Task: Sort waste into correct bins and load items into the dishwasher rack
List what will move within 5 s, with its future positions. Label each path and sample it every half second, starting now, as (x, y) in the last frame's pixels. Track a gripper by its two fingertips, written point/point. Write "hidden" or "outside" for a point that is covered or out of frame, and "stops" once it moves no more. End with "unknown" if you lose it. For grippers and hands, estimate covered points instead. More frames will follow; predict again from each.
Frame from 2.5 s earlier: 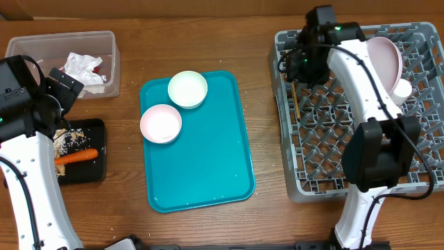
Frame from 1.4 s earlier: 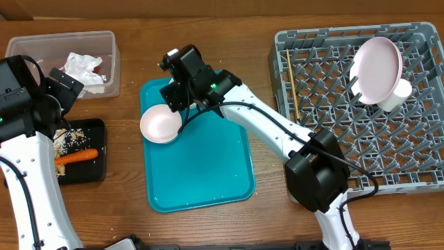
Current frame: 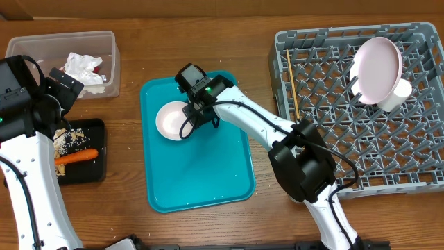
white bowl: hidden hidden (216, 104) (216, 105) (216, 106) hidden (297, 55) (318, 64) (312, 67) (322, 73) (325, 83)
robot's right gripper: (196, 119)/(211, 110) (192, 121)/(214, 111) (216, 124)/(229, 114) (211, 126)/(224, 113) (216, 126)/(222, 120) (214, 122)/(214, 122) (294, 54)/(294, 54) (322, 64)/(322, 64) (316, 67)/(316, 67) (331, 68)/(332, 69) (358, 62)/(376, 72)

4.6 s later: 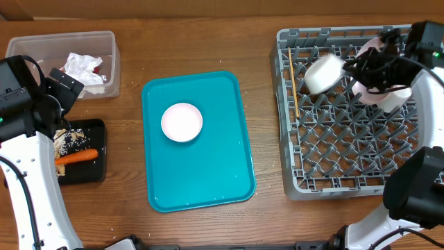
white bowl: (324, 74) (325, 85) (325, 85) (325, 85) (325, 85) (326, 87) (328, 90) stops
pink bowl: (182, 122) (182, 122) (182, 122) (182, 122) (182, 122) (182, 122) (182, 122) (182, 122) (182, 122) hidden (201, 115)
robot's right gripper: (343, 69)/(347, 71) (340, 56)/(363, 66) (327, 68)/(327, 68) (336, 85)/(336, 85) (327, 73)/(327, 73) (335, 87)/(336, 87) (312, 74)/(324, 77) (188, 103)/(209, 87) (164, 142)/(177, 127) (167, 146)/(176, 135) (177, 134)/(178, 134)

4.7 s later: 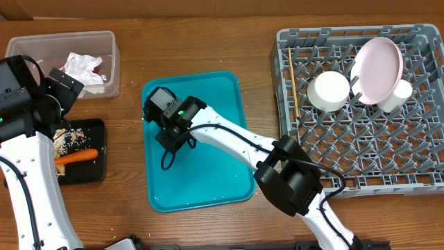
pink bowl: hidden (201, 115) (265, 109) (330, 104) (342, 109) (327, 119) (328, 125) (335, 132) (337, 142) stops
robot's right gripper: (171, 141)/(174, 138) (189, 120)/(189, 120) (271, 70)/(271, 70) (351, 79)/(351, 79) (338, 101)/(338, 101) (334, 116)/(334, 116) (341, 123)/(341, 123) (373, 125)/(373, 126) (362, 115)/(371, 123) (256, 99)/(292, 100) (216, 110)/(245, 102)

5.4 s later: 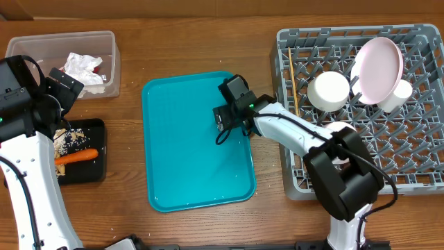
teal tray: (198, 140) (198, 140) (200, 140) (199, 137) (199, 133) stops
robot's right gripper: (222, 118)/(246, 111) (231, 119)/(246, 116) (244, 114)/(250, 114) (245, 114)/(249, 114) (248, 112)/(252, 112) (247, 109)/(251, 109) (244, 110)/(258, 109) (274, 108)/(304, 113) (265, 152)/(303, 157) (265, 159)/(303, 163) (272, 130)/(308, 127)

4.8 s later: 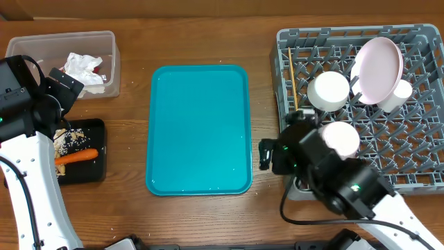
robot's left gripper: (53, 117)/(72, 83) (53, 118)/(72, 83) (53, 117)/(72, 83) (53, 117)/(72, 83) (53, 117)/(72, 83) (53, 117)/(72, 83) (53, 117)/(72, 83) (64, 134)/(86, 101) (103, 130)/(134, 109) (115, 143)/(150, 137) (114, 149)/(149, 145)
robot's right gripper: (262, 146)/(300, 145) (298, 128)/(330, 127) (304, 140)/(338, 133) (312, 142)/(347, 136) (321, 140)/(357, 140) stops

